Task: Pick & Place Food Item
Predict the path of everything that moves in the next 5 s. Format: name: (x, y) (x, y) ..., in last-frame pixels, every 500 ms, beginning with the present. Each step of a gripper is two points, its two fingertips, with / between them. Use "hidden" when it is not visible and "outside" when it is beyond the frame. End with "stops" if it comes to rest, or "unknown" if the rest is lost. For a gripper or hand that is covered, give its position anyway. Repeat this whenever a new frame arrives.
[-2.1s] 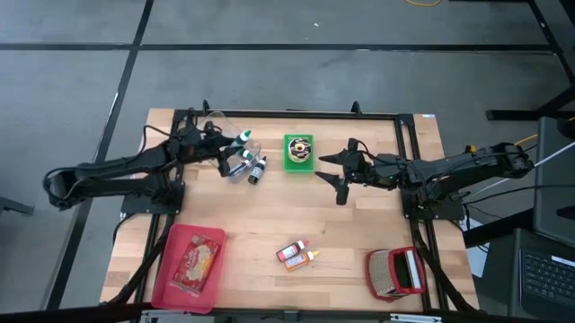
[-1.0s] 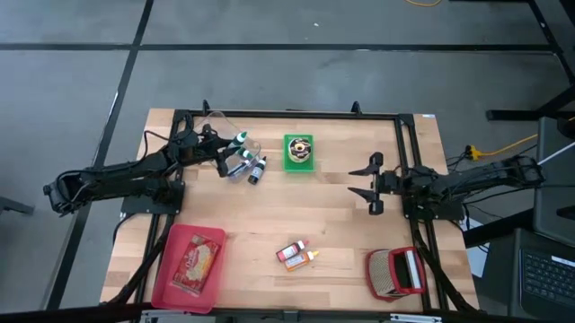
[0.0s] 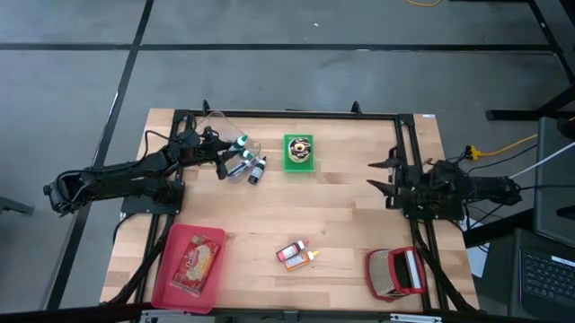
green dropper bottle: (237, 144) (231, 148) (235, 161) stops
pink dropper bottle: (291, 250) (291, 250) (291, 250) (291, 250) (291, 250) (291, 250) (291, 250) (283, 227) (276, 204) (238, 168) (215, 144)
robot's left gripper: (238, 146)/(240, 150) (229, 148)/(231, 153) (231, 146)/(236, 155) (250, 172)/(247, 184) (273, 204)/(272, 216) (290, 239)/(291, 251) (288, 242)/(292, 253) (286, 238)/(287, 244) (278, 201)/(280, 206) (226, 148)/(230, 152) (216, 146)/(220, 149)

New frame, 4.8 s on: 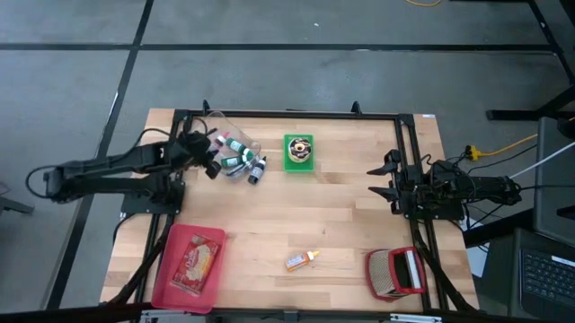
robot's left gripper: (214, 147)/(218, 151) (209, 139)/(214, 143) (221, 141)/(229, 148) (255, 175)/(254, 185) (280, 218)/(280, 230) (291, 237)/(293, 249) (292, 246)/(295, 258) (291, 246)/(294, 258) (295, 247)/(299, 259) (301, 250)/(305, 263) (302, 253)/(306, 266)

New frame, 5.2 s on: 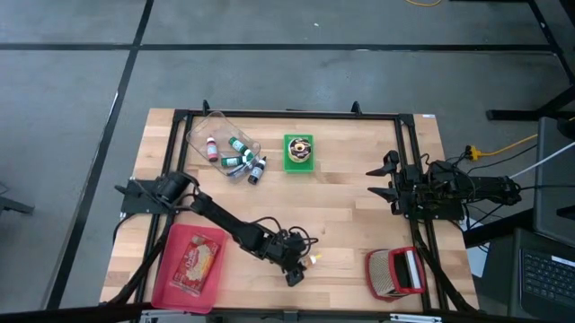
green dropper bottle: (234, 161) (234, 161) (234, 161) (234, 161) (234, 161) (235, 160) (235, 157) (236, 155) (236, 154) (234, 149) (231, 144)
green dropper bottle: (240, 147) (240, 147) (240, 147) (240, 147) (240, 147) (240, 147) (240, 146) (241, 146) (241, 145) (239, 141) (236, 136)
orange dropper bottle: (303, 266) (300, 263) (293, 240) (269, 190) (235, 160) (218, 157) (219, 157) (221, 158) (221, 158) (220, 155) (218, 150)
robot's left gripper: (301, 255)/(306, 268) (294, 256)/(296, 265) (295, 239)/(296, 246) (277, 188)/(279, 194) (233, 153)/(236, 158) (219, 151)/(224, 157) (233, 146)/(238, 155) (249, 178)/(250, 188) (253, 185)/(257, 194) (248, 175)/(251, 181) (238, 164)/(242, 168)

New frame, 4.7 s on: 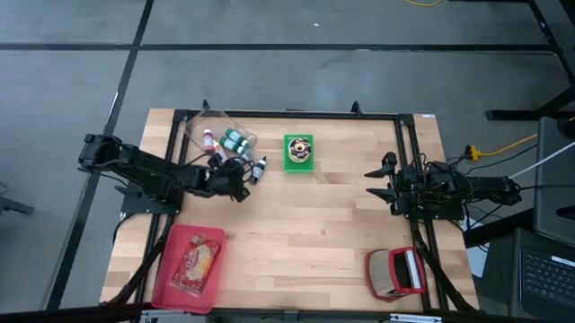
black dropper bottle: (257, 171) (257, 171) (257, 171) hidden hidden hidden hidden hidden (296, 176) (264, 155) (228, 135)
robot's left gripper: (241, 169)/(244, 174) (239, 164)/(242, 168) (256, 176)/(262, 183) (258, 173)/(266, 182) (261, 171)/(269, 180) (251, 167)/(260, 176) (250, 169)/(259, 178) (255, 175)/(261, 182) (289, 183)/(292, 189) (280, 153)/(283, 158) (224, 135)/(229, 139)

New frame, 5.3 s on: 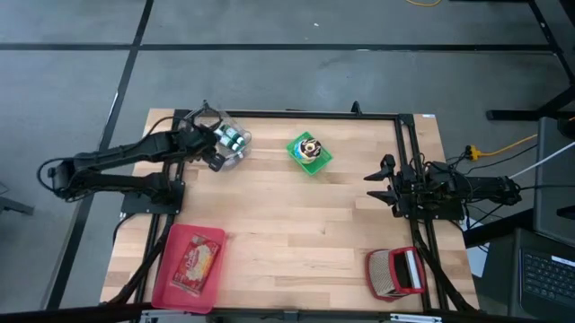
black dropper bottle: (216, 137) (220, 148) (224, 152) stops
robot's left gripper: (210, 144)/(215, 148) (216, 137)/(225, 143) (235, 137)/(237, 148) (228, 169)/(224, 183) (226, 180)/(220, 195) (223, 202)/(213, 215) (198, 195)/(189, 208) (199, 206)/(190, 218) (217, 213)/(210, 225) (223, 206)/(217, 218) (225, 205)/(220, 217)
robot's right gripper: (367, 192)/(364, 179) (367, 192)/(364, 179) (378, 186)/(373, 173) (383, 203)/(374, 190) (374, 180)/(369, 169) (387, 206)/(377, 193) (392, 217)/(383, 202) (386, 214)/(377, 200) (372, 219)/(365, 206) (371, 219)/(364, 206) (365, 223)/(358, 210)

